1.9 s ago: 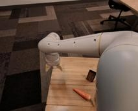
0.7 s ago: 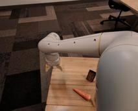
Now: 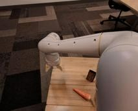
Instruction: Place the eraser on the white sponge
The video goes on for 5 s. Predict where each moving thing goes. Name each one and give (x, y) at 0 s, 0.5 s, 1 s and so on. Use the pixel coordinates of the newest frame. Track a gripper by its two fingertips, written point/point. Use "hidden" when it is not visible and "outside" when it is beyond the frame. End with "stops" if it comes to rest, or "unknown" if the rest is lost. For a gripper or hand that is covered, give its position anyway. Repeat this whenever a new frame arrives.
robot's right gripper: (48, 72)/(62, 71) (48, 72)/(62, 71) (48, 72)/(62, 71) (49, 72)/(63, 71) (54, 70)/(68, 69) (67, 74)/(81, 74) (74, 68)/(88, 70) (78, 67)/(91, 72) (80, 69)/(93, 75) (83, 69)/(97, 74) (85, 70)/(98, 75)

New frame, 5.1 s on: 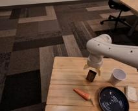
black eraser: (91, 76) (91, 76) (91, 76) (91, 75) (92, 74) (93, 72) (94, 71) (102, 71) (120, 68) (122, 69) (132, 72)
robot's right gripper: (85, 70)/(99, 75) (85, 71)/(98, 75) (85, 71)/(98, 75) (88, 72)/(96, 75) (88, 72)/(89, 72) (94, 68)/(95, 69) (96, 68)/(97, 69) (102, 69)/(103, 69) (124, 66)/(125, 67) (122, 66)/(124, 67) (136, 70)/(137, 70)

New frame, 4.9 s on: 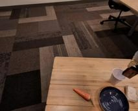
black eraser: (131, 72) (137, 74) (137, 75) (136, 77) (135, 80) (134, 82) (134, 84) (134, 85) (133, 87) (132, 89) (134, 91)
robot's right gripper: (133, 70)/(134, 70) outside outside outside outside outside (137, 82)/outside (137, 83)/outside (137, 84)/outside (136, 92)/(137, 92) outside

